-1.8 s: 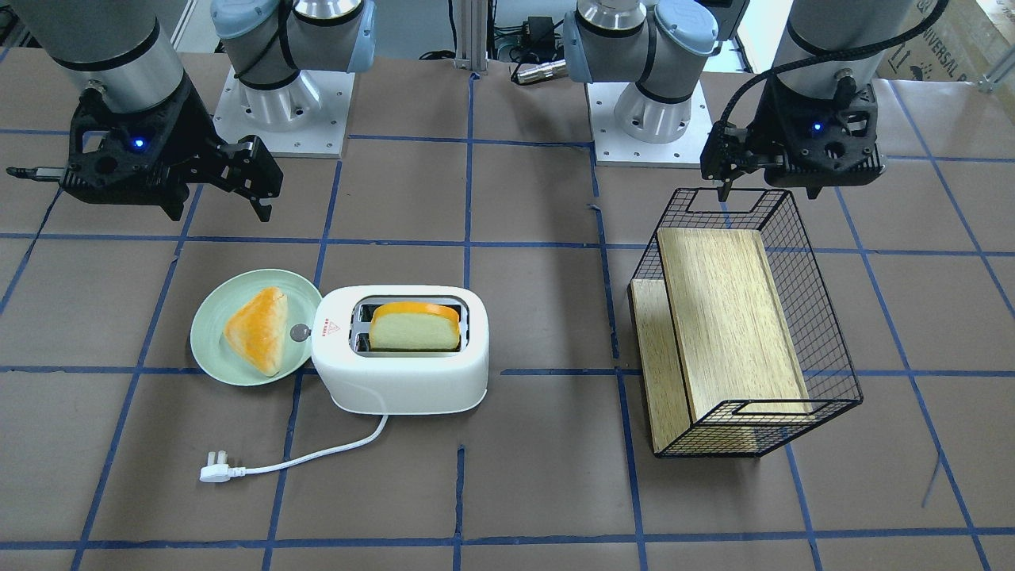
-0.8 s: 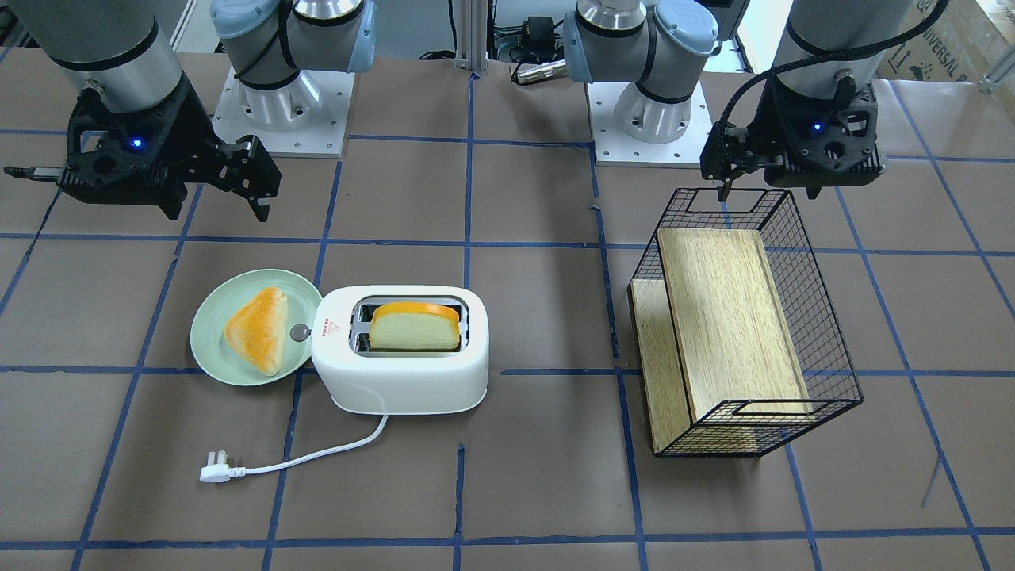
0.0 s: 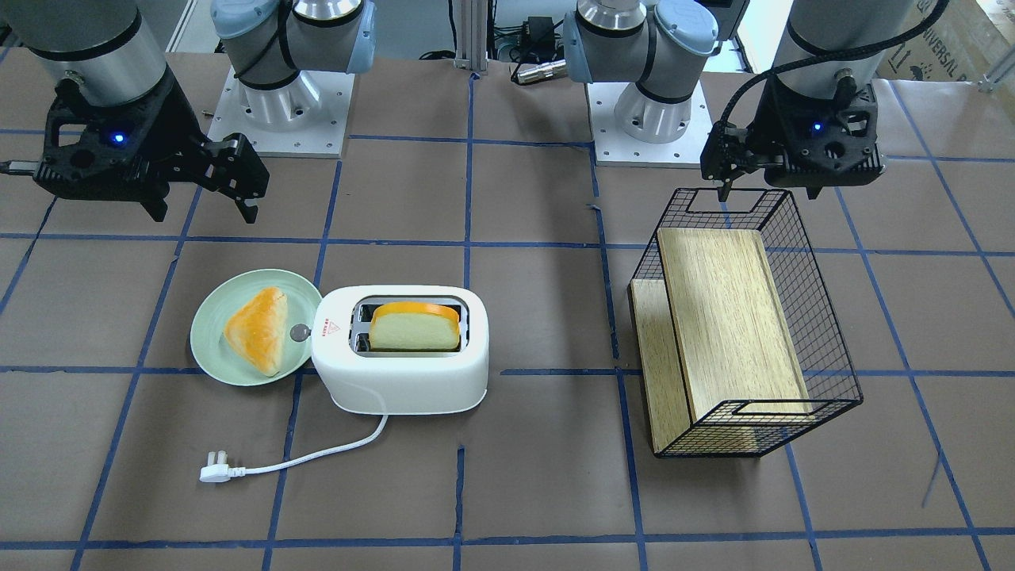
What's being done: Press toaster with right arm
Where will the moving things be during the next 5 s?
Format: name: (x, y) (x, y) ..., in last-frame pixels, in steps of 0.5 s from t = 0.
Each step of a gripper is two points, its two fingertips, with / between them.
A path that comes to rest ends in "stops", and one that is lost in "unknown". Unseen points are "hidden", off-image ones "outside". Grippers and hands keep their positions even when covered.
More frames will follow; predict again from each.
left gripper: (160, 220)/(157, 217) (187, 236)/(184, 233) (215, 251)/(210, 249) (240, 268)/(235, 267) (255, 292)/(250, 291) (271, 315)/(265, 315) (281, 326)/(275, 326) (288, 331)/(282, 331) (296, 336)/(289, 336) (299, 341)/(293, 341) (300, 345)/(294, 345)

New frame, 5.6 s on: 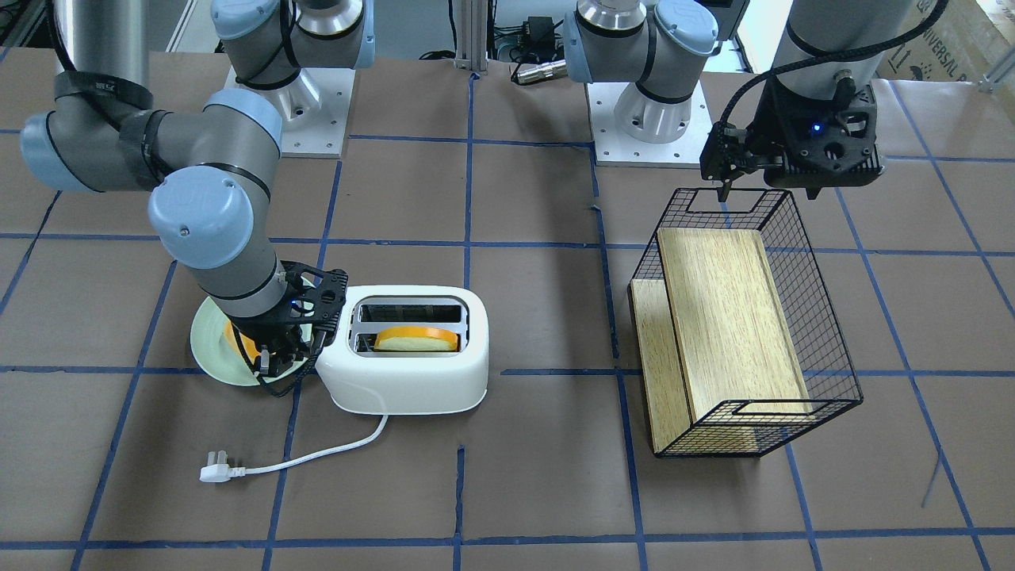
bread slice with orange crust: (416, 349) (414, 330) stops
grey toaster lever: (304, 354) (300, 335) stops
left gripper: (301, 351)/(295, 351) (291, 326)/(285, 326) (253, 288)/(248, 287) (219, 259)/(214, 257) (193, 241)/(189, 239) (167, 223)/(164, 220) (149, 213)/(146, 210) (142, 214)/(139, 211) stops

